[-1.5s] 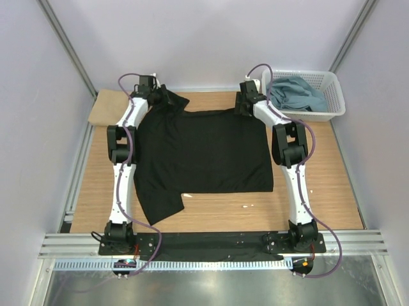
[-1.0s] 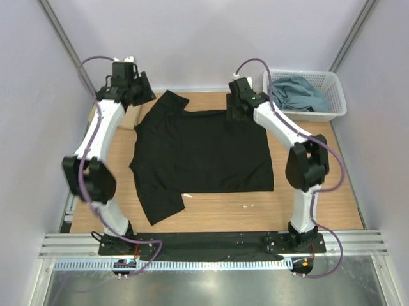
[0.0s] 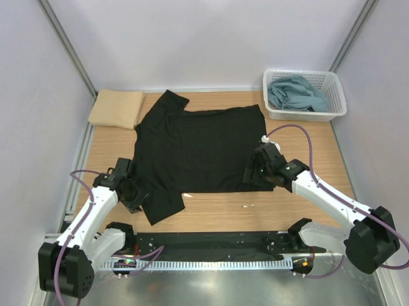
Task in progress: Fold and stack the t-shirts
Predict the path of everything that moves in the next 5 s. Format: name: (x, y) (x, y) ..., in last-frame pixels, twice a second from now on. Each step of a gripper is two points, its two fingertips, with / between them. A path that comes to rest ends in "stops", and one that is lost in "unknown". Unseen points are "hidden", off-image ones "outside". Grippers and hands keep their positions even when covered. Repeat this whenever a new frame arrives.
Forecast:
black t-shirt: (197, 154) (197, 154) (197, 154) (197, 154) (197, 154) (196, 154) (197, 154) (198, 148) (199, 143) stops
robot's left gripper: (142, 209)/(149, 202) (143, 211)/(148, 206) (145, 208)/(145, 208) (145, 204)/(145, 204) (144, 204)/(144, 204) (141, 205)/(141, 205) (139, 192)/(139, 192) (142, 164)/(142, 164) (143, 151)/(143, 151) (145, 146)/(145, 146) (146, 142)/(146, 142)
robot's right gripper: (243, 179)/(259, 182) (253, 175)/(270, 180) (268, 178)/(280, 184) (265, 186)/(275, 192) (266, 187)/(271, 190) (270, 190)/(270, 190) (271, 195)/(271, 195) (269, 172)/(269, 172) (269, 158)/(269, 158) (269, 156)/(269, 156) (268, 154)/(268, 154)

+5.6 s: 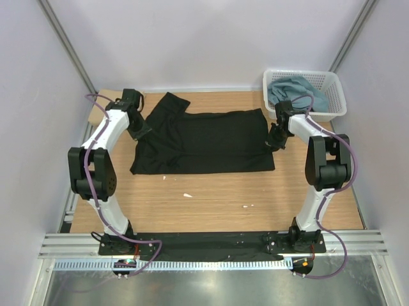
robot's left gripper: (147, 139)/(147, 139) (146, 138)/(146, 138) (140, 142)/(143, 140) (150, 160)/(150, 160) (143, 169)/(143, 169) (145, 159)/(145, 159) (142, 174)/(142, 174) (140, 169)/(140, 169) (175, 163)/(175, 163) (176, 167)/(176, 167) (169, 159)/(173, 157)
robot's right gripper: (267, 152)/(267, 152) (267, 148)/(270, 150) (262, 149)/(267, 150) (258, 160)/(258, 160) (263, 165)/(263, 165) (267, 158)/(267, 158) (272, 170)/(272, 170) (274, 167)/(275, 168) (267, 157)/(268, 157) (261, 156)/(261, 156) (262, 154)/(264, 155)

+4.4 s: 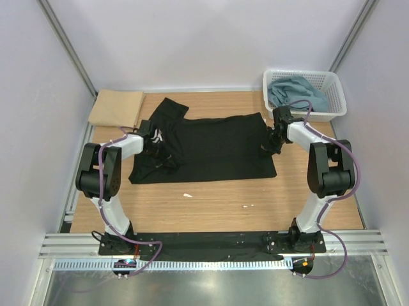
black t-shirt: (199, 147) (199, 147) (199, 147) (199, 147) (200, 157) stops
robot's left gripper: (176, 167)/(176, 167) (171, 163)/(175, 161) (150, 170)/(150, 169) (147, 180)/(147, 180) (140, 191)/(140, 191) (131, 181)/(133, 178) (135, 119)/(138, 117) (147, 111)/(150, 109) (151, 114)/(154, 112) (152, 118)/(155, 116) (153, 121)/(155, 119)
robot's right gripper: (261, 155)/(261, 155) (262, 155)/(263, 155) (269, 155)/(269, 155) (268, 168)/(268, 168) (271, 180)/(271, 180) (271, 171)/(280, 173) (262, 130)/(269, 133) (256, 122)/(264, 124) (257, 119)/(264, 120) (256, 119)/(264, 120) (259, 116)/(268, 119)

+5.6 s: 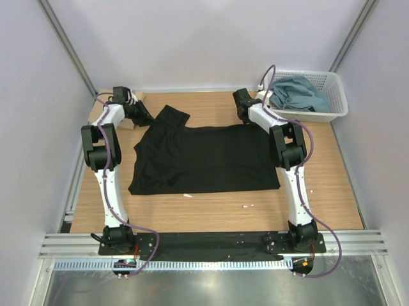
black t-shirt: (200, 157) (200, 157) (200, 156) (201, 156) (201, 156) (203, 157) (204, 159) (204, 161) (206, 164) stops
robot's left gripper: (153, 123)/(156, 121) (152, 111)/(155, 109) (158, 115)/(161, 114) (160, 116)/(162, 115) (161, 116)/(161, 116) (159, 111)/(159, 111) (157, 118)/(157, 118) (154, 122)/(154, 122) (153, 137)/(153, 137) (152, 146)/(152, 146) (151, 154)/(151, 154)
robot's right gripper: (258, 121)/(263, 123) (261, 122)/(261, 122) (260, 122)/(260, 122) (262, 121)/(262, 121) (261, 121)/(261, 121) (264, 126)/(264, 126) (267, 125)/(267, 125) (268, 126)/(268, 126) (270, 133)/(270, 133) (271, 138)/(271, 138) (272, 145)/(272, 145)

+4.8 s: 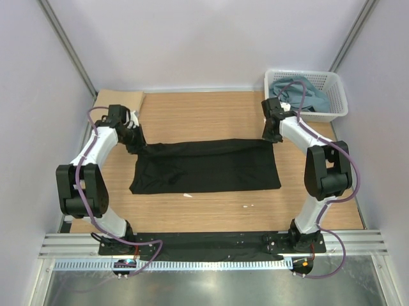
robot's left gripper: (151, 152)/(151, 152) (151, 155)/(151, 155) (150, 163)/(151, 163) (145, 146)/(149, 144) (152, 151)/(155, 150) (146, 156)/(148, 154) (148, 149)/(153, 146) (146, 152)/(151, 149) (146, 155)/(150, 153) (150, 160)/(153, 157) (151, 160)/(153, 159)
robot's right gripper: (271, 142)/(271, 142) (271, 149)/(271, 149) (270, 156)/(274, 157) (270, 142)/(277, 144) (264, 142)/(269, 143) (268, 143)/(273, 144) (268, 144)/(278, 146) (198, 130)/(211, 130) (174, 145)/(181, 145) (174, 148)/(180, 148) (173, 150)/(178, 150)

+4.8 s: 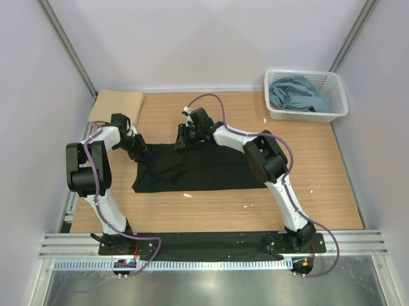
robot's left gripper: (150, 161)/(154, 158) (151, 159)/(152, 158) (150, 152)/(150, 152) (151, 145)/(151, 145) (160, 142)/(160, 142) (165, 144)/(165, 144) (166, 147)/(166, 147) (161, 144)/(165, 142) (163, 154)/(165, 153) (163, 162)/(164, 161) (156, 153)/(160, 151)
robot's right gripper: (174, 150)/(179, 150) (175, 152)/(176, 152) (176, 149)/(176, 149) (179, 149)/(179, 149) (183, 154)/(184, 154) (187, 156)/(187, 156) (188, 155)/(188, 155) (192, 154)/(199, 154) (181, 152)/(186, 151) (186, 165)/(186, 165) (188, 159)/(195, 160)

